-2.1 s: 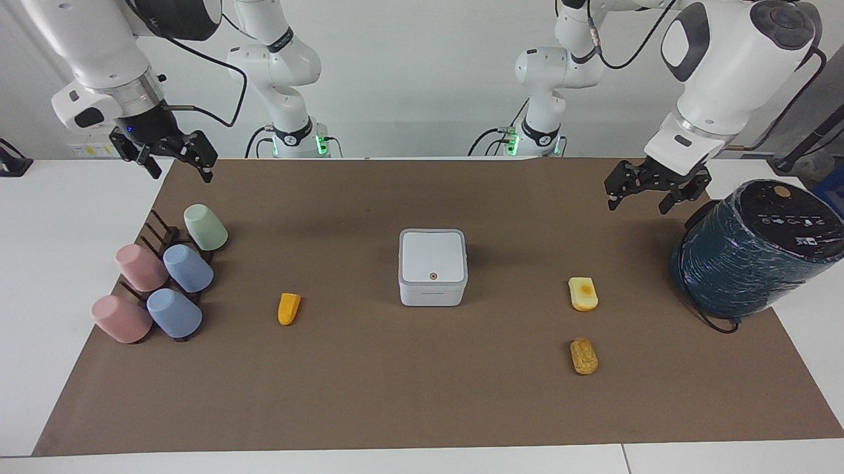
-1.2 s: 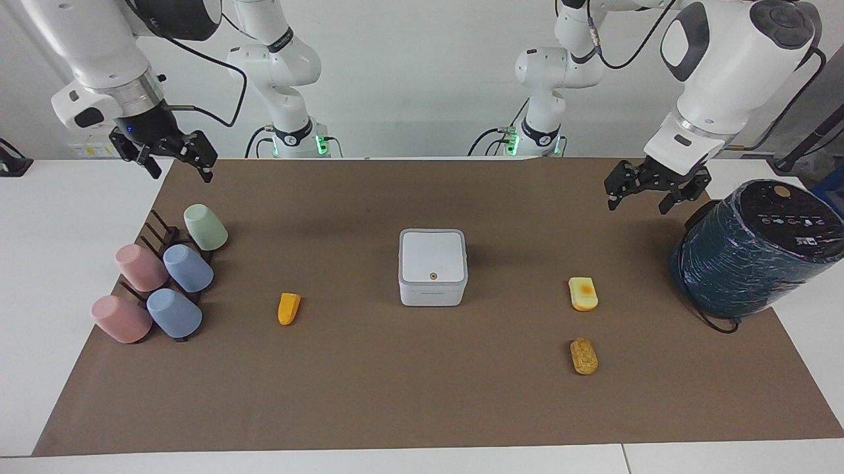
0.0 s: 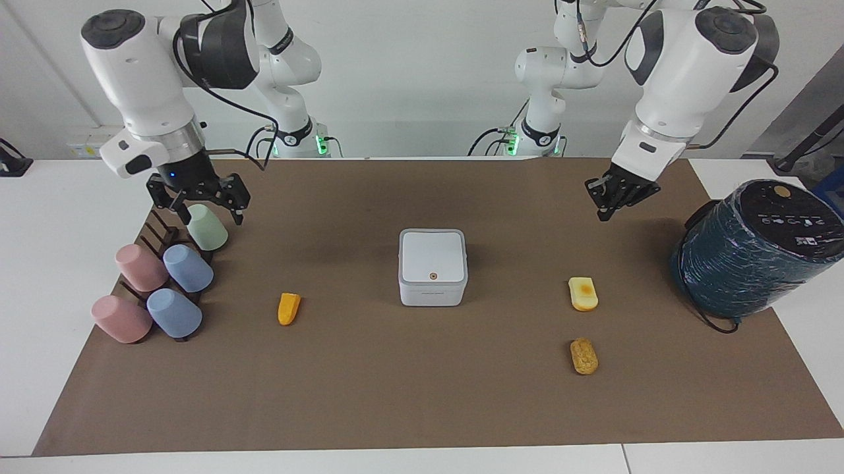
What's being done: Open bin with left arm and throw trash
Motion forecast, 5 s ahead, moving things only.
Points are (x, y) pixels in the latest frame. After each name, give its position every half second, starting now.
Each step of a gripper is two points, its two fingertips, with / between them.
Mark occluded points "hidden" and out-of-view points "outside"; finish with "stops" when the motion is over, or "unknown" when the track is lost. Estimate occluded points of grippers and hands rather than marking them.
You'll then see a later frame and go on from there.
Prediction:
orange food piece: (289, 308) (289, 308) (289, 308) (289, 308) (289, 308) (288, 310) (292, 294) (318, 268) (407, 253) (434, 259) (448, 268)
robot's left gripper: (603, 217)/(603, 217) (529, 224)/(530, 223) (486, 243)/(486, 243) (459, 256)/(460, 256) (442, 266)/(443, 266) (434, 271)/(434, 271) (448, 259)/(449, 259) (522, 236)/(522, 236) (575, 235)/(597, 232) (588, 254)/(631, 250) (593, 275)/(634, 274)
robot's right gripper: (190, 222)/(238, 222) (226, 266)/(271, 266) (243, 288)/(285, 288) (246, 291)/(288, 292) (259, 304)/(298, 305) (277, 305)/(296, 305) (275, 302)/(291, 303) (313, 264)/(330, 265) (410, 247)/(426, 247) (428, 253)/(442, 254) (427, 252)/(456, 253)

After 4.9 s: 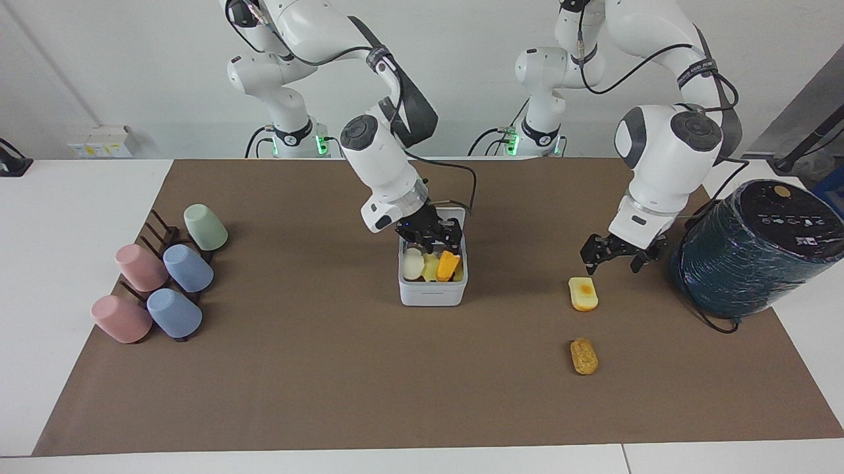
pale yellow food piece: (583, 294) (583, 294) (584, 295) (584, 297) (575, 297) (530, 282) (463, 268) (434, 267) stops
robot's left gripper: (592, 272)/(633, 270) (581, 287)/(619, 286) (569, 298)/(605, 299) (573, 300)/(596, 302) (584, 302)/(589, 302) (522, 278)/(526, 278) (452, 265)/(456, 265) (429, 267)/(433, 267) (426, 271)/(443, 272) (450, 272)/(490, 271) (528, 305)/(570, 306)
robot's right gripper: (431, 252)/(454, 253) (390, 258)/(427, 259) (272, 245)/(316, 249) (185, 197)/(232, 202) (160, 185)/(208, 189) (169, 183)/(217, 187) stops

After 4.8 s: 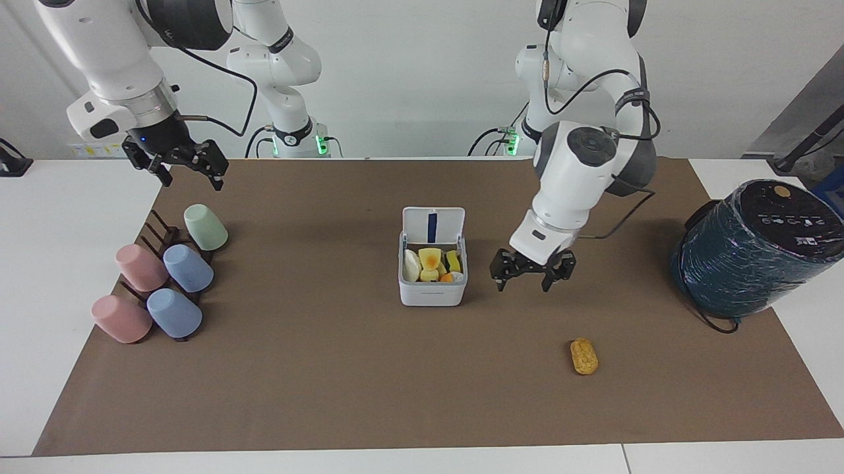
brown bread piece: (583, 355) (583, 355) (583, 355) (583, 355) (583, 356) (583, 358) (587, 358) (525, 320) (471, 277) (446, 256) (438, 263)
robot's left gripper: (502, 289)/(544, 289) (539, 327)/(580, 330) (572, 346)/(615, 351) (568, 347)/(609, 354) (563, 351)/(603, 358) (572, 360)/(592, 363) (577, 358)/(595, 360) (508, 322)/(527, 323) (463, 271)/(481, 272) (430, 252)/(447, 253) (426, 264)/(442, 265)

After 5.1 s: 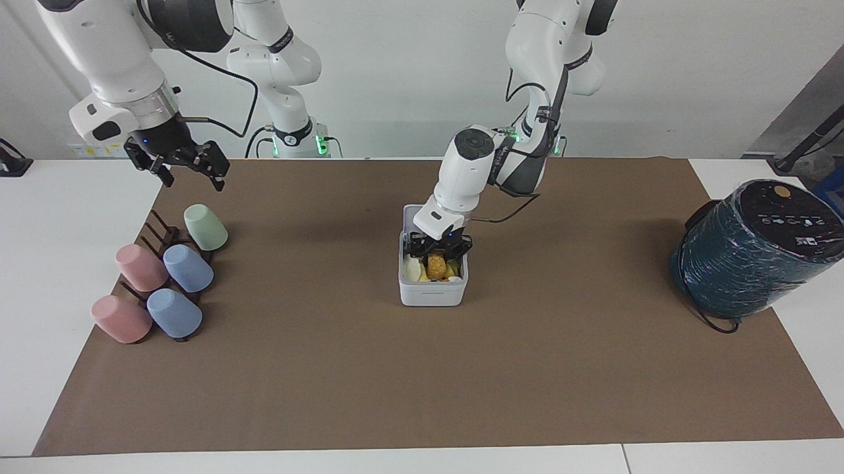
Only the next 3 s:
robot's left gripper: (424, 267)/(440, 268) (416, 266)/(443, 266) (418, 258)/(456, 257) (458, 253)/(497, 248) (569, 237)/(612, 231) (627, 211)/(677, 210) (621, 213)/(670, 212)

